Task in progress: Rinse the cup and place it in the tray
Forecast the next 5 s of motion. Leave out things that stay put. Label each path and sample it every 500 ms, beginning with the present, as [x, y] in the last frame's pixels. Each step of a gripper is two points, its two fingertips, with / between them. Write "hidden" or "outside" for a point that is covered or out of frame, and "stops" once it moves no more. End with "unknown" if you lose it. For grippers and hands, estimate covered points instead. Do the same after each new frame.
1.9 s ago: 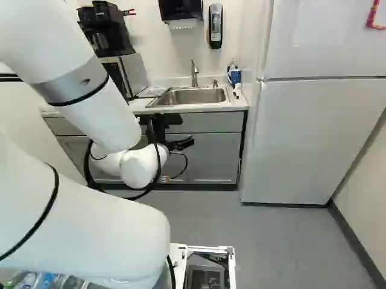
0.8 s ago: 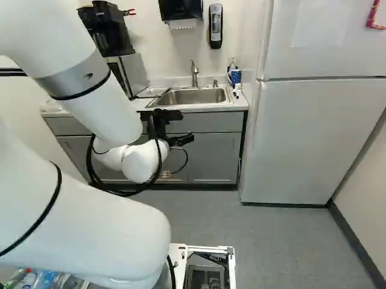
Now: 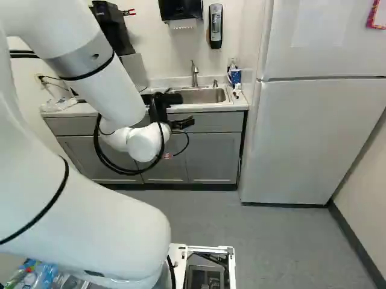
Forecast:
black robot gripper: [164, 121]/[193, 120] [164, 113]/[193, 112] [165, 107]/[193, 106] [165, 102]/[193, 101] [165, 97]/[193, 96] [165, 92]/[193, 90] [164, 86]/[193, 85] [164, 81]/[193, 80] [164, 76]/[193, 75] [163, 71]/[193, 70] [163, 66]/[193, 65]

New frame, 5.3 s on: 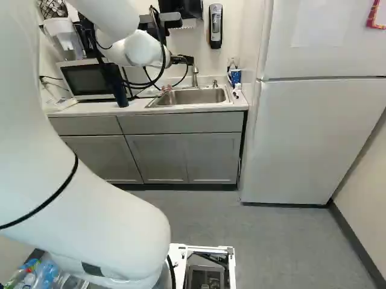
metal faucet handle: [193, 64] [193, 64] [193, 64] [193, 64] [193, 64] [192, 64] [198, 64] [207, 64] stops
dark blue plastic cup: [119, 94] [119, 94] [119, 94] [118, 94] [117, 95] [116, 96] [119, 96] [125, 97] [119, 99] [114, 102] [108, 104]
black robot gripper: [163, 63]/[192, 62] [162, 57]/[192, 56] [162, 51]/[192, 50] [162, 49]/[192, 48] stops

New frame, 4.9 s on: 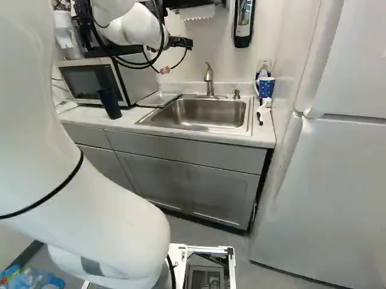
dark blue plastic cup: [110, 104] [102, 106] [100, 107] [100, 107] [100, 107] hidden hidden hidden hidden hidden hidden
black robot gripper: [162, 47]/[191, 46] [162, 47]/[191, 46] [164, 48]/[193, 47] [167, 50]/[197, 49] [171, 57]/[200, 56] [174, 64]/[202, 62] [176, 67]/[202, 65] [178, 67]/[204, 65] [179, 66]/[204, 64] [179, 62]/[204, 60] [176, 60]/[202, 59]

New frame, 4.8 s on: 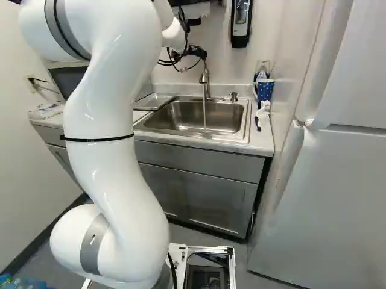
black robot gripper: [179, 60]/[204, 59] [171, 60]/[198, 59] [163, 63]/[191, 61] [160, 70]/[187, 70] [158, 79]/[186, 79] [161, 88]/[190, 87] [167, 96]/[197, 95] [170, 98]/[200, 98] [164, 98]/[194, 98] [155, 99]/[185, 98] [145, 99]/[176, 98]

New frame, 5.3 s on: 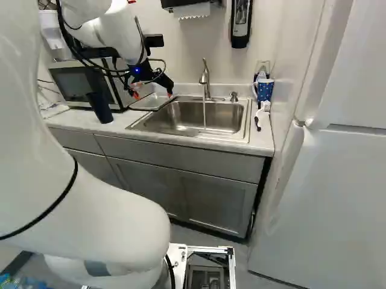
black robot gripper: [139, 99]/[169, 98] [128, 100]/[159, 98] [117, 101]/[149, 98] [106, 102]/[139, 98] [97, 104]/[130, 99] [91, 107]/[124, 102] [86, 110]/[120, 104] [88, 114]/[121, 107] stops

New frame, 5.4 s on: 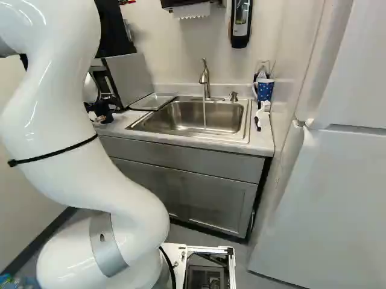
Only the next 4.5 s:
black robot gripper: [88, 116]/[119, 109] [87, 114]/[117, 107] [85, 112]/[116, 106] [85, 110]/[114, 105] [86, 109]/[112, 104] [87, 109]/[111, 104] [87, 109]/[111, 104] [85, 111]/[115, 105] stops

